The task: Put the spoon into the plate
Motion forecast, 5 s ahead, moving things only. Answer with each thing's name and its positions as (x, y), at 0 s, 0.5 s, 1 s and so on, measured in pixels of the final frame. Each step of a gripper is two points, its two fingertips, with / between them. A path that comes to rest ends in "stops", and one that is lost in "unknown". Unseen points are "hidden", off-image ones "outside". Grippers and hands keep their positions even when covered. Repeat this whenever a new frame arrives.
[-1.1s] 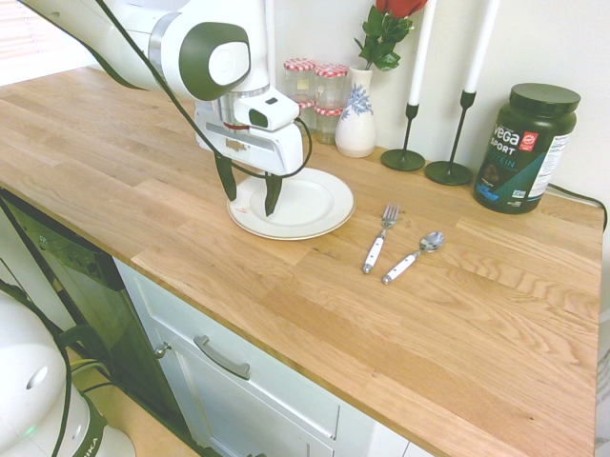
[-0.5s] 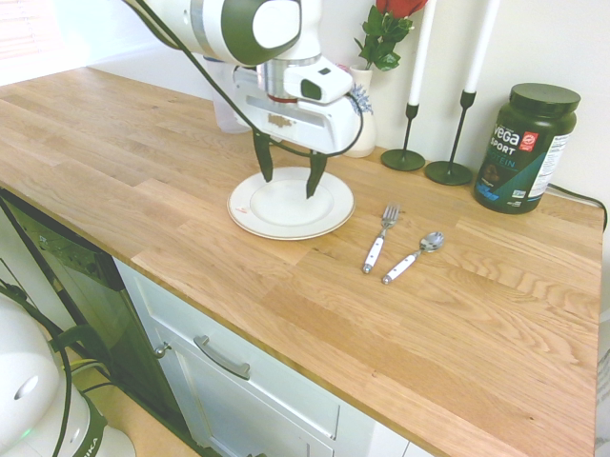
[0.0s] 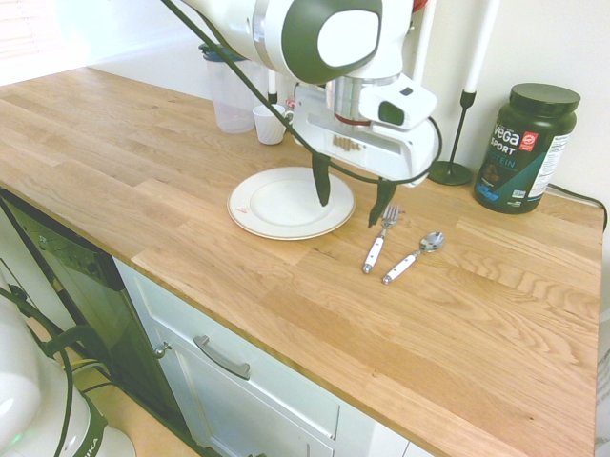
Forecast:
spoon with white handle: (416, 256) (416, 256) (416, 256) (416, 256) (416, 258) (414, 255) (405, 219) (343, 158) (313, 173) (283, 188) (285, 194)
gripper: (372, 221)/(329, 201) (415, 259)/(371, 236) (430, 277)/(388, 250) (425, 282)/(391, 261) (411, 275)/(397, 266) (403, 270)/(401, 269) (403, 239)/(401, 238) (333, 170)/(331, 169) (277, 176)/(275, 176) (271, 199)/(269, 198) (275, 202)/(273, 202)

